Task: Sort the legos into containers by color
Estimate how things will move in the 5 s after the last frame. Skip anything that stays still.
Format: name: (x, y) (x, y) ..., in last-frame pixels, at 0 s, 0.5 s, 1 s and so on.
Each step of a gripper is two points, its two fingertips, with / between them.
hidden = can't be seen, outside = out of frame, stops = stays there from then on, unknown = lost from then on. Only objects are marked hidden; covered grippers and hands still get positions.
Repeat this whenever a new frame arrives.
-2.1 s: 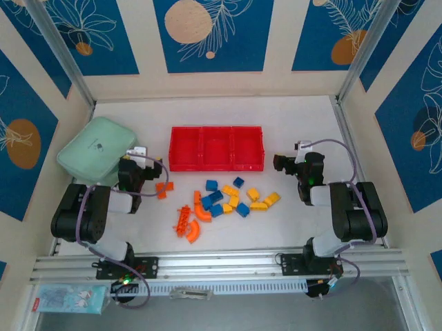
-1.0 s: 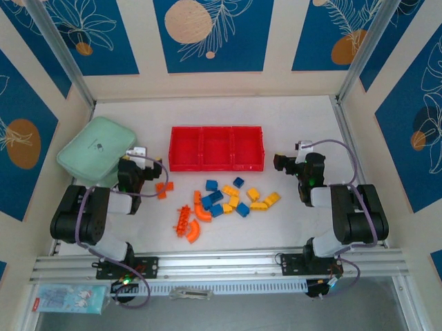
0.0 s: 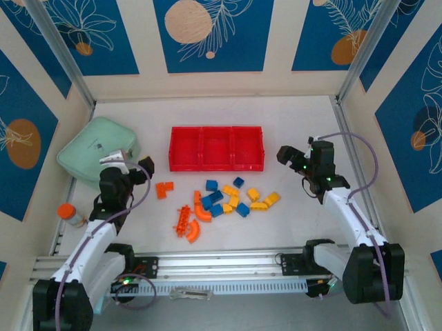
small blue brick: (238, 182) (238, 182) hidden (238, 182) (238, 182) (238, 182) (238, 181) hidden (188, 150) (185, 146) (185, 146)
robot's left gripper: (123, 164)/(146, 157) (139, 178)/(159, 171) (163, 190)/(183, 187) (171, 187)/(192, 185) (171, 186)/(192, 184) (171, 185)/(192, 182) (165, 185)/(188, 182) (151, 182)/(175, 177) (147, 183)/(171, 178) (157, 182)/(180, 178) (172, 189)/(194, 186)
robot's right gripper: (284, 152)/(304, 162) (256, 169)/(279, 172) (237, 184)/(260, 184) (234, 180)/(252, 181) (233, 179)/(247, 180) (235, 179)/(244, 180) (234, 175)/(241, 175) (196, 152)/(203, 150) (182, 144)/(196, 140) (205, 158)/(221, 153) (235, 200)/(251, 195)

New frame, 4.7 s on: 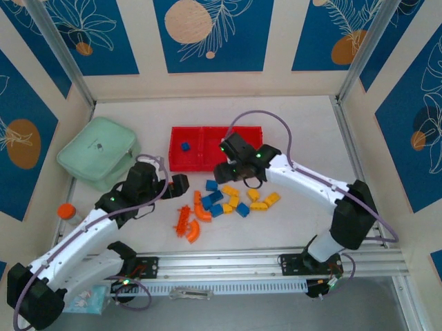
blue brick: (242, 210) hidden (242, 210) (241, 212) hidden hidden hidden hidden (181, 151) stops
robot's left gripper: (164, 184)/(185, 180) (176, 191)/(198, 188) (177, 193)/(198, 189) (175, 193)/(196, 188) (174, 193)/(196, 189) (173, 192)/(194, 188) (161, 192)/(183, 187) (149, 194)/(172, 187) (149, 194)/(172, 187) (158, 192)/(180, 187) (169, 194)/(190, 189)
robot's right gripper: (221, 175)/(237, 170) (240, 213)/(254, 208) (239, 216)/(253, 209) (234, 211)/(246, 204) (237, 215)/(246, 209) (238, 208)/(244, 205) (206, 176)/(213, 173) (189, 150)/(196, 148) (183, 143)/(197, 137) (198, 165)/(215, 159) (205, 180)/(223, 178)

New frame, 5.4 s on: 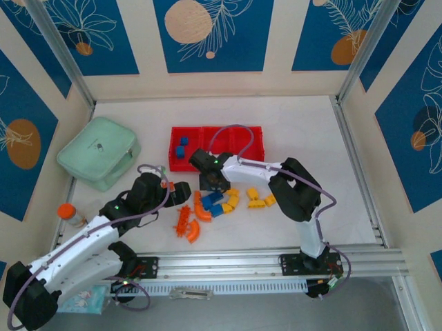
blue brick: (211, 185) hidden hidden hidden hidden hidden (194, 141) stops
robot's left gripper: (166, 193)/(187, 188) (165, 193)/(186, 188) (158, 194)/(180, 189) (147, 190)/(170, 183) (147, 190)/(170, 183) (154, 189)/(175, 182) (160, 196)/(181, 189) (163, 198)/(183, 191) (162, 198)/(182, 191) (162, 197)/(182, 190) (158, 197)/(179, 189)
robot's right gripper: (208, 184)/(223, 184) (208, 184)/(218, 183) (196, 168)/(206, 165) (183, 146)/(193, 143) (182, 145)/(196, 140) (193, 156)/(209, 150) (210, 191)/(226, 185) (205, 206)/(217, 200) (202, 205)/(212, 200) (203, 203)/(210, 199) (203, 190)/(210, 186)

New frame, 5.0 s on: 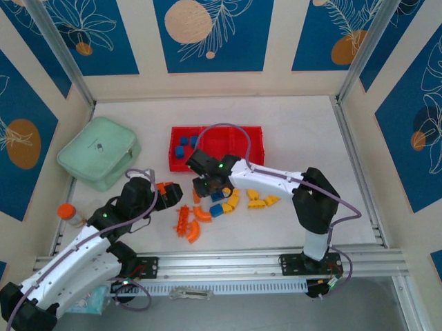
robot's left gripper: (158, 197)/(179, 189) (147, 190)/(169, 182) (146, 190)/(168, 181) (151, 189)/(172, 181) (161, 190)/(181, 183) (166, 193)/(185, 185) (166, 193)/(186, 185) (166, 192)/(185, 185) (161, 192)/(181, 184) stops
robot's right gripper: (203, 189)/(210, 186) (187, 156)/(194, 153) (183, 147)/(195, 142) (195, 157)/(210, 151) (210, 185)/(225, 179) (208, 191)/(224, 185) (209, 195)/(222, 189) (207, 195)/(219, 189) (207, 201)/(220, 193) (210, 205)/(227, 197) (208, 205)/(223, 199)

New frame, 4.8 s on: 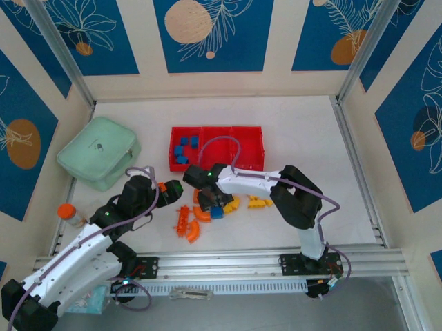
robot's left gripper: (158, 193)/(179, 186) (158, 193)/(178, 185) (155, 194)/(176, 186) (145, 191)/(167, 182) (140, 190)/(161, 180) (142, 189)/(163, 180) (147, 189)/(167, 179) (158, 193)/(177, 186) stops
robot's right gripper: (210, 205)/(225, 198) (209, 204)/(222, 199) (208, 200)/(220, 194) (193, 167)/(206, 163) (182, 149)/(194, 144) (179, 144)/(196, 137) (197, 162)/(216, 154) (211, 201)/(229, 192) (213, 214)/(228, 208) (212, 217)/(226, 213) (208, 210)/(222, 207)

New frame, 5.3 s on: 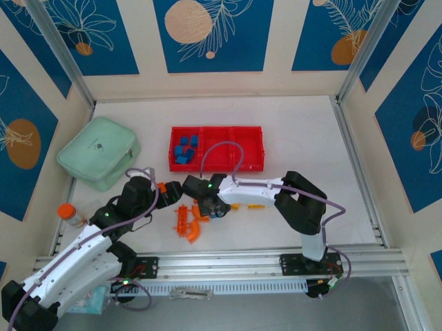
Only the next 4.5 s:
blue brick: (215, 213) hidden hidden hidden (191, 148) stops
robot's left gripper: (159, 195)/(179, 187) (157, 195)/(178, 187) (152, 190)/(173, 182) (143, 186)/(165, 177) (143, 184)/(165, 175) (149, 185)/(170, 176) (163, 191)/(183, 184) stops
robot's right gripper: (209, 209)/(221, 206) (210, 207)/(220, 205) (203, 177)/(213, 175) (188, 155)/(197, 152) (181, 140)/(196, 135) (197, 163)/(214, 155) (212, 194)/(227, 183) (216, 197)/(232, 185) (217, 194)/(230, 185) (214, 185)/(226, 177)

